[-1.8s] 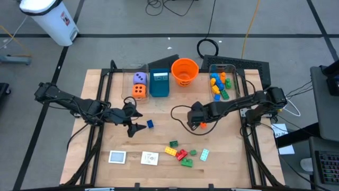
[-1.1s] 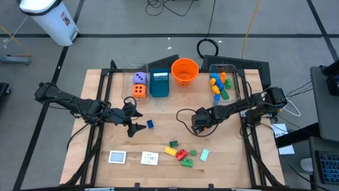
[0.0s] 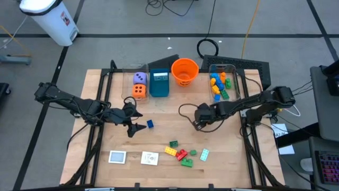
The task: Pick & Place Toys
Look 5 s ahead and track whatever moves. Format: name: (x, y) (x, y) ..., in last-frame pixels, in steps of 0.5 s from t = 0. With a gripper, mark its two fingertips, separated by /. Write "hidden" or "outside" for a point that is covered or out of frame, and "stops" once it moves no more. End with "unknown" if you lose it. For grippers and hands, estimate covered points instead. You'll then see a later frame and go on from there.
robot's right gripper: (200, 122)/(204, 120) (203, 110)/(206, 108) (212, 85)/(217, 84) (223, 83)/(227, 81) (217, 93)/(221, 92) (216, 96)/(220, 95) (216, 97)/(221, 96) (214, 91)/(219, 89) (203, 78)/(208, 76) (183, 101)/(186, 97) (182, 119)/(183, 116)

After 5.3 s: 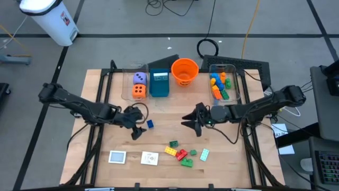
robot's left gripper: (142, 119)/(147, 130) (145, 115)/(147, 128) (153, 116)/(149, 128) (156, 119)/(147, 128) (154, 118)/(145, 126) (155, 119)/(149, 125) (153, 122)/(151, 125) (155, 119)/(153, 124) (154, 121)/(151, 130) (154, 117)/(152, 126) (154, 117)/(153, 126)
robot's right gripper: (181, 123)/(182, 119) (174, 121)/(176, 115) (182, 121)/(184, 116) (187, 122)/(189, 118) stops

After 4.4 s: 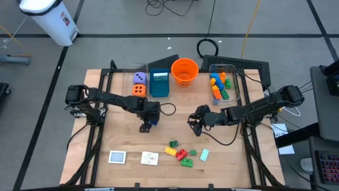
blue brick: (154, 121) (154, 121) (155, 121) (155, 120) (156, 112) (157, 105) hidden hidden hidden hidden hidden
robot's left gripper: (153, 118)/(151, 127) (154, 116)/(152, 126) (154, 119)/(152, 128) (153, 120)/(152, 125) (156, 110)/(156, 116) (161, 101)/(161, 108) (170, 103)/(170, 110) (174, 104)/(173, 110) (176, 102)/(176, 109) (178, 102)/(177, 109) (174, 95)/(173, 105)
robot's right gripper: (187, 122)/(190, 118) (187, 122)/(190, 118) (188, 122)/(190, 118) (188, 122)/(190, 118) (183, 119)/(185, 115) (178, 107)/(180, 107) (174, 105)/(176, 105) (174, 104)/(176, 104) (175, 105)/(176, 106) (175, 105)/(176, 105) (175, 102)/(176, 102)

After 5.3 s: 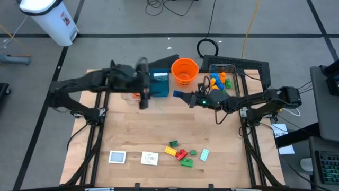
blue brick: (178, 94) (205, 89) (221, 86) hidden hidden hidden hidden (219, 97) stops
robot's left gripper: (160, 82)/(161, 92) (143, 73)/(145, 83) (143, 78)/(144, 88) (143, 79)/(145, 88) (143, 79)/(145, 88) (148, 81)/(150, 90) (148, 79)/(150, 88) (129, 73)/(130, 82) (124, 91)/(122, 99) (125, 128)/(123, 138) (117, 156)/(118, 166)
robot's right gripper: (177, 94)/(178, 93) (197, 78)/(199, 76) (223, 70)/(225, 68) (225, 81)/(226, 79) (225, 88)/(226, 86) (225, 89)/(226, 85) (221, 82)/(223, 77) (204, 66)/(208, 61) (177, 91)/(180, 85) (172, 128)/(174, 122) (176, 134)/(177, 128)

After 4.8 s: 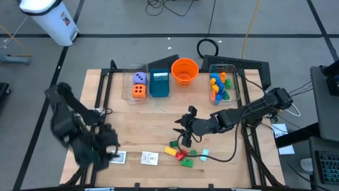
blue-backed playing card: (117, 157) (117, 157) (117, 157) (118, 157) (130, 150) (143, 143) (153, 137) stops
robot's left gripper: (120, 147)/(120, 157) (114, 162)/(116, 172) (108, 162)/(109, 168) (110, 166)/(112, 170) (111, 159)/(113, 163) (128, 147)/(130, 150) (150, 134)/(152, 136) (156, 136)/(157, 139) (156, 135)/(157, 138) (157, 127)/(159, 130) (158, 124)/(159, 126)
robot's right gripper: (174, 129)/(175, 123) (178, 141)/(179, 135) (179, 147)/(180, 141) (179, 145)/(179, 138) (177, 141)/(178, 134) (177, 140)/(178, 134) stops

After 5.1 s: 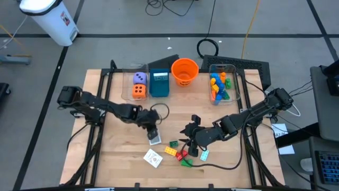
blue-backed playing card: (154, 136) (154, 136) (154, 136) (154, 132) (150, 127) (150, 127) (149, 127) (149, 127) (149, 127) (150, 128) hidden
robot's left gripper: (156, 127)/(157, 130) (153, 134)/(154, 137) (153, 134)/(154, 137) (151, 127)/(154, 129) (147, 122)/(149, 124) (148, 128)/(148, 132) (147, 123)/(146, 127) (159, 132)/(159, 136) (158, 127)/(158, 130) (156, 130)/(157, 133) (144, 138)/(145, 141)
robot's right gripper: (179, 139)/(180, 132) (179, 139)/(180, 133) (180, 140)/(181, 134) (180, 140)/(181, 134) (180, 140)/(181, 134) (180, 140)/(181, 134) (180, 140)/(181, 134) (177, 128)/(180, 124) (177, 119)/(180, 116) stops

